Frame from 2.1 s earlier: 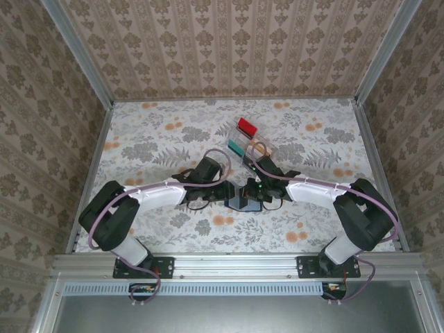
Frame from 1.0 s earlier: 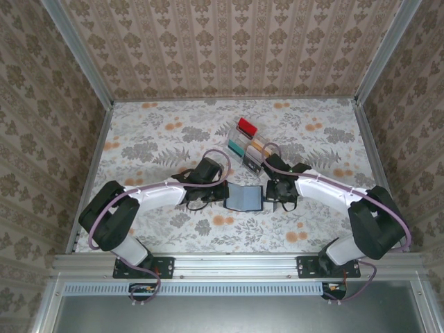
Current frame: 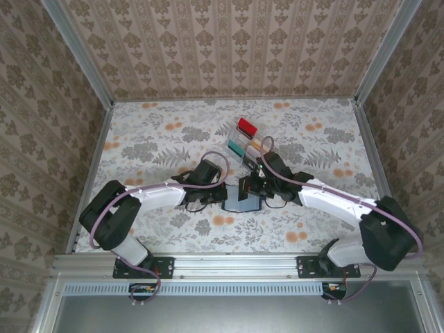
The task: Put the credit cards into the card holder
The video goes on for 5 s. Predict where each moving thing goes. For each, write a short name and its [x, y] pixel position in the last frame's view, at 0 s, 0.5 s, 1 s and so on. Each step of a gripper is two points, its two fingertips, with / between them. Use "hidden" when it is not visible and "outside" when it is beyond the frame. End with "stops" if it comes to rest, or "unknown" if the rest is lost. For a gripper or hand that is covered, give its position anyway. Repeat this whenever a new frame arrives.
black credit card: [243, 189] [243, 192] [242, 195] [241, 198] [242, 198] [239, 197] [240, 198] [236, 197] [234, 198] [229, 198] [227, 196]
robot's left gripper: [225, 196]/[225, 196] [221, 197]/[224, 197] [219, 197]/[220, 197] [216, 198]/[218, 198] stops
robot's right gripper: [245, 186]/[246, 186] [247, 196]/[247, 196] [241, 195]/[241, 195] [242, 197]/[243, 197] [244, 196]/[244, 196] [241, 196]/[241, 196] [243, 198]/[243, 198] [236, 196]/[237, 196] [238, 198]/[243, 199] [233, 198]/[235, 198] [236, 195]/[240, 196]

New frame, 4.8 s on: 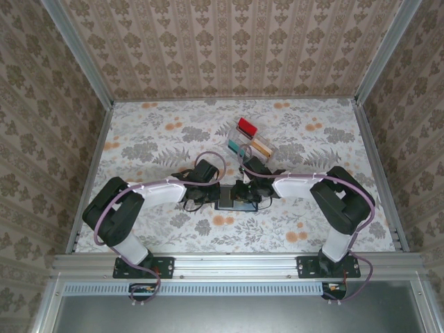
robot's left gripper: [216, 197]/[216, 197] [216, 196]/[216, 196] [215, 196]/[216, 196] [205, 190]/[212, 189] [201, 185]/[210, 183] [199, 185]/[208, 183] [199, 185]/[209, 183] [198, 185]/[208, 183] [195, 186]/[204, 183] stops
robot's right gripper: [232, 198]/[235, 199] [247, 201]/[250, 201] [253, 189]/[260, 189] [255, 151]/[262, 149] [255, 156]/[262, 152] [256, 155]/[262, 150] [258, 154]/[263, 149] [255, 156]/[259, 153] [244, 161]/[248, 159] [241, 164]/[248, 160] [245, 160]/[250, 157]

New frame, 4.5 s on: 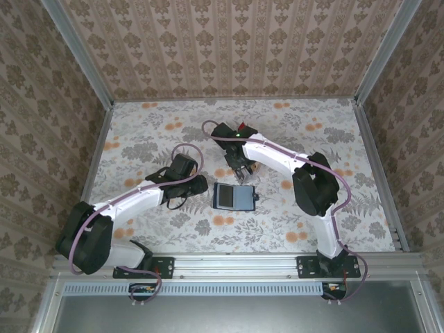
robot's left gripper: [194, 188]/[203, 185] [194, 188]/[204, 185] [194, 188]/[203, 185] [194, 188]/[204, 185] [194, 188]/[204, 185] [195, 188]/[204, 185] [196, 189]/[205, 187] [196, 190]/[205, 187] [196, 190]/[205, 187] [196, 189]/[205, 187] [197, 180]/[208, 177]
robot's right gripper: [241, 164]/[248, 160] [245, 160]/[250, 157] [246, 162]/[251, 158] [251, 159]/[253, 157] [253, 158]/[254, 157] [254, 156]/[254, 156] [252, 160]/[252, 160] [252, 162]/[253, 161] [251, 162]/[253, 161] [251, 162]/[252, 162] [255, 156]/[255, 156]

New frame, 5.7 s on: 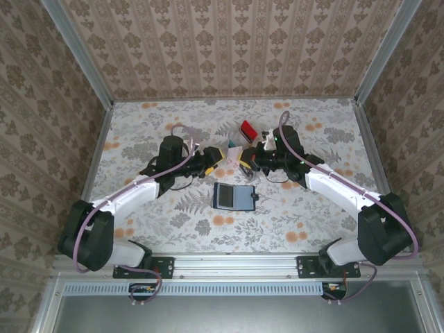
blue card holder wallet: [234, 197] [234, 197] [234, 197] [234, 197] [239, 198] [246, 198] [247, 198] [243, 197] [240, 196] [237, 196] [236, 196]
black credit card: [225, 196] [225, 196] [225, 196] [225, 196] [230, 198] [237, 199] [238, 198] [234, 197] [231, 196] [228, 196] [227, 196]
pale pink credit card: [235, 156] [230, 155] [230, 170] [229, 184] [228, 193] [230, 194] [231, 193] [231, 191] [235, 193] [232, 194] [231, 195]
robot's left gripper: [217, 165]/[224, 157] [224, 159]/[226, 156] [223, 160]/[223, 160] [222, 188]/[222, 188] [225, 191]/[225, 191] [226, 192]/[226, 192] [226, 192]/[226, 192] [228, 189]/[228, 189] [233, 192]/[233, 192] [230, 194]/[230, 194] [224, 194]/[224, 194]
robot's right gripper: [238, 159]/[238, 159] [234, 157]/[234, 157] [236, 163]/[239, 166] [238, 191]/[240, 191] [249, 194]/[251, 194] [256, 196]/[260, 196] [269, 194]/[272, 195] [264, 196]/[266, 197] [262, 196]/[265, 197] [259, 197]/[261, 197] [258, 197]/[260, 198]

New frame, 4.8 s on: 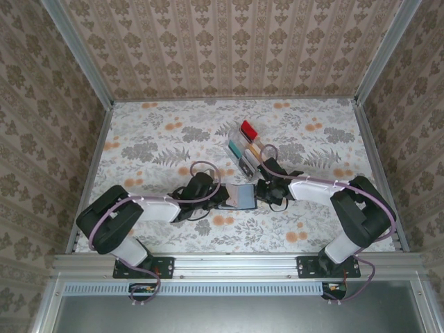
pale pink credit card: [230, 195] [231, 196] [234, 196] [235, 196] [236, 196] [237, 197] stops
robot's left gripper: [227, 193]/[227, 193] [227, 194]/[227, 194] [230, 194]/[230, 194] [233, 194]/[234, 194] [230, 197]/[236, 194] [232, 197]/[241, 196] [229, 199]/[239, 198] [229, 199]/[235, 199] [235, 198]/[240, 198] [231, 196]/[238, 195] [229, 199]/[234, 199]

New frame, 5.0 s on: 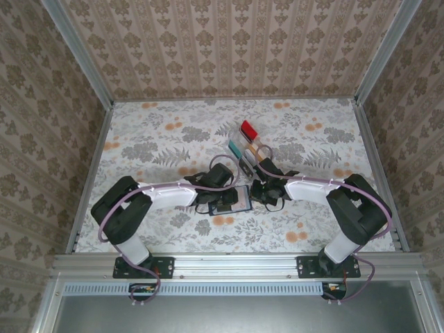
robot's left gripper: [229, 199]/[234, 199] [231, 199]/[235, 199] [228, 199]/[236, 198] [222, 199]/[231, 198] [218, 186]/[230, 184] [206, 181]/[218, 178] [197, 180]/[211, 175] [194, 181]/[209, 176] stops
robot's right gripper: [252, 198]/[254, 198] [252, 198]/[254, 199] [253, 198]/[255, 198] [253, 198]/[255, 199] [255, 187]/[263, 189] [265, 150]/[273, 150] [255, 153]/[263, 150] [257, 155]/[265, 151] [262, 151]/[265, 149] [263, 148]/[265, 147] [263, 151]/[263, 151]

